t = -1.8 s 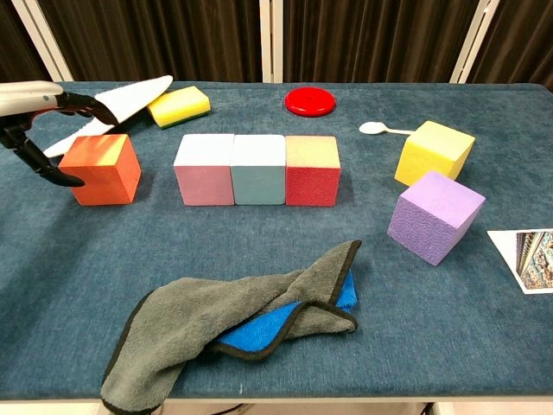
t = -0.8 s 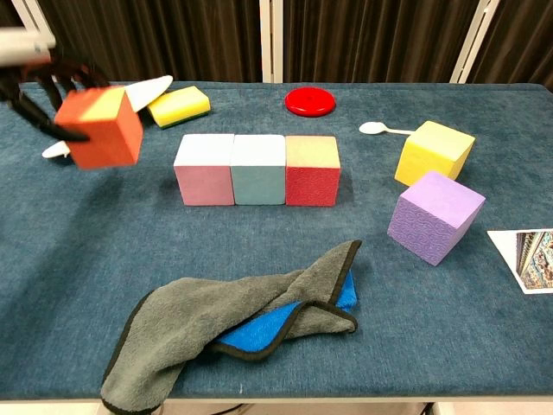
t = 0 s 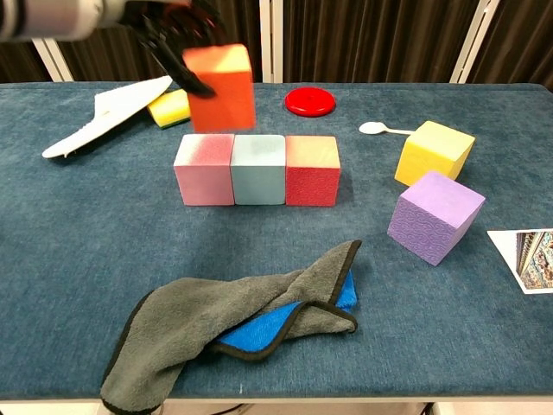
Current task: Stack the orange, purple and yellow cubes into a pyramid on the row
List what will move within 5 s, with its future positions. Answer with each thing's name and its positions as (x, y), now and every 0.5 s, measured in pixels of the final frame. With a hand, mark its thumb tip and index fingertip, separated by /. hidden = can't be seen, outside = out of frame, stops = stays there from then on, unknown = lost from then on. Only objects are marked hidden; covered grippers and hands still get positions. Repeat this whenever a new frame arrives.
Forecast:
orange cube: (220, 88) (225, 112) (229, 122) (227, 124) (229, 123) (229, 122) (230, 123) (235, 124) (234, 125) (232, 125) (229, 124)
left robot hand: (213, 93)/(223, 48) (219, 120)/(234, 71) (223, 130)/(241, 81) (222, 132)/(239, 87) (224, 132)/(243, 86) (223, 131)/(242, 85) (225, 130)/(240, 85) (230, 131)/(243, 87) (229, 133)/(244, 87) (227, 134)/(243, 88) (224, 133)/(241, 87)

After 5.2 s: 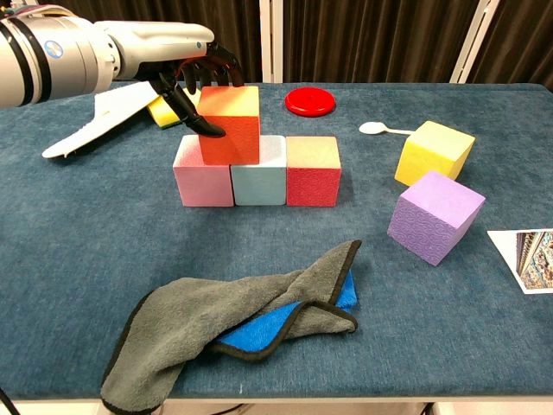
left robot hand: (224, 133)/(240, 87) (227, 133)/(240, 88) (232, 125)/(242, 87) (199, 105)/(221, 54) (133, 87)/(164, 29) (87, 101)/(117, 50) (72, 122)/(101, 73) (63, 132)/(91, 85) (63, 137)/(91, 90) (62, 138)/(90, 92) (60, 140)/(88, 94)
right robot hand: outside outside outside outside outside (397, 115)/(350, 36) (320, 120)/(284, 55) (269, 137)/(247, 82) (256, 135)/(247, 89) (247, 127)/(243, 84) (239, 131)/(236, 86)

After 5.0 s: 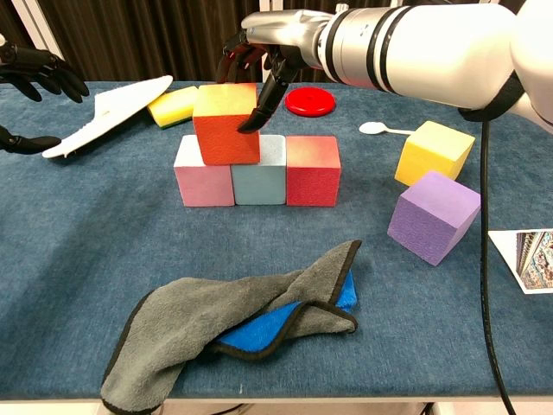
purple cube: (435, 216) (435, 216) (435, 216) (435, 216) (435, 216) (425, 197) (391, 118) (335, 108) (308, 109) (299, 118) (289, 123)
left robot hand: (60, 140)/(88, 94) (61, 141)/(89, 94) (53, 132)/(81, 85) (46, 127)/(74, 80) (44, 127)/(72, 80) (39, 125)/(67, 77) (32, 125)/(60, 76) (25, 124)/(53, 77) (23, 126)/(51, 78) (24, 130)/(50, 80) (23, 133)/(51, 82)
right robot hand: (239, 131)/(236, 86) (245, 137)/(237, 87) (309, 122)/(289, 63) (431, 162)/(385, 100) (477, 214)/(419, 158) (454, 206)/(409, 160) (412, 130)/(391, 78) (345, 116)/(335, 69) (312, 116)/(309, 71) (300, 124)/(299, 80) (290, 130)/(289, 84)

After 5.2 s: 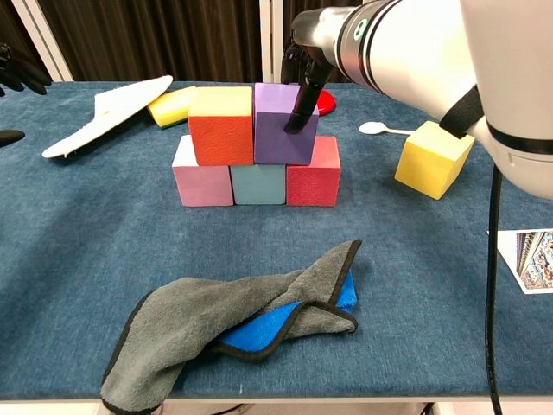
yellow cube: (435, 159) (435, 159) (435, 159) (435, 159) (435, 159) (435, 159) (435, 159) (435, 159) (435, 159) (435, 159) (428, 142)
left robot hand: (23, 134)/(51, 83) (26, 135)/(52, 84) (28, 135)/(54, 85) (29, 136)/(55, 85) (28, 137)/(55, 87) (30, 137)/(57, 88) (36, 138)/(63, 89) (45, 146)/(72, 98) (51, 152)/(79, 105) (55, 154)/(81, 108) (53, 156)/(79, 111)
right robot hand: (287, 131)/(285, 85) (295, 136)/(287, 80) (297, 134)/(291, 80) (291, 130)/(288, 85) (288, 132)/(285, 85) (289, 133)/(284, 80) (301, 129)/(293, 67) (379, 123)/(358, 61) (444, 132)/(411, 77) (468, 153)/(426, 103) (454, 150)/(413, 103)

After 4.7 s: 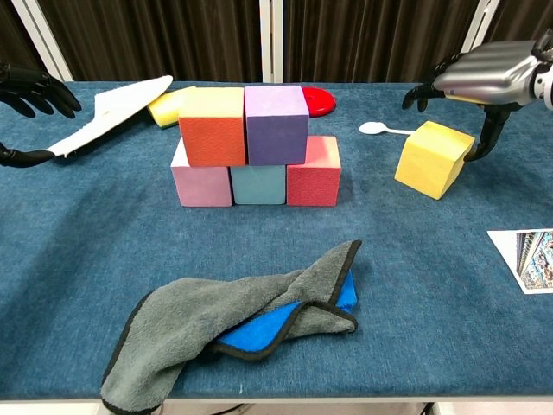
yellow cube: (435, 159) (425, 134) (383, 56) (318, 35) (275, 46) (266, 61) (267, 69) (266, 50) (250, 58) (241, 64) (238, 68)
right robot hand: (465, 159)/(421, 111) (449, 146)/(409, 99) (406, 73)/(373, 22) (334, 50)/(311, 0) (290, 61)/(273, 3) (289, 61)/(270, 4) (298, 69)/(274, 15) (296, 60)/(271, 8) (275, 71)/(259, 16) (265, 77)/(252, 21) (262, 80)/(248, 23)

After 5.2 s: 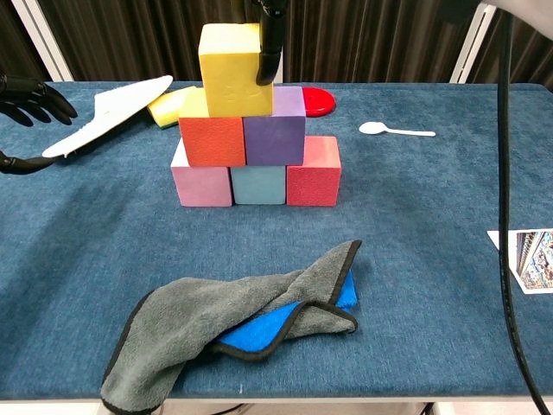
purple cube: (275, 125) (276, 125) (275, 125) (275, 125) (275, 125) (275, 125) (268, 124) (264, 123) stops
yellow cube: (237, 70) (241, 68) (238, 70) (238, 70) (238, 70) (238, 70) (230, 69) stops
red cube: (312, 170) (312, 170) (312, 170) (312, 170) (312, 170) (312, 170) (306, 168) (301, 167) stops
left robot hand: (54, 160)/(77, 116) (55, 160)/(79, 115) (72, 165)/(97, 122) (98, 200)/(125, 159) (124, 230)/(156, 189) (134, 231)/(165, 190) (140, 233)/(170, 193) (138, 230)/(168, 191) (130, 226)/(162, 186) (16, 159)/(42, 110) outside
right robot hand: (261, 82)/(247, 25) (266, 82)/(252, 24) (273, 72)/(259, 5) (381, 80)/(362, 15) (386, 139)/(365, 75) (352, 158)/(323, 81) (335, 159)/(304, 84) (334, 155)/(303, 79) (342, 150)/(314, 72) outside outside

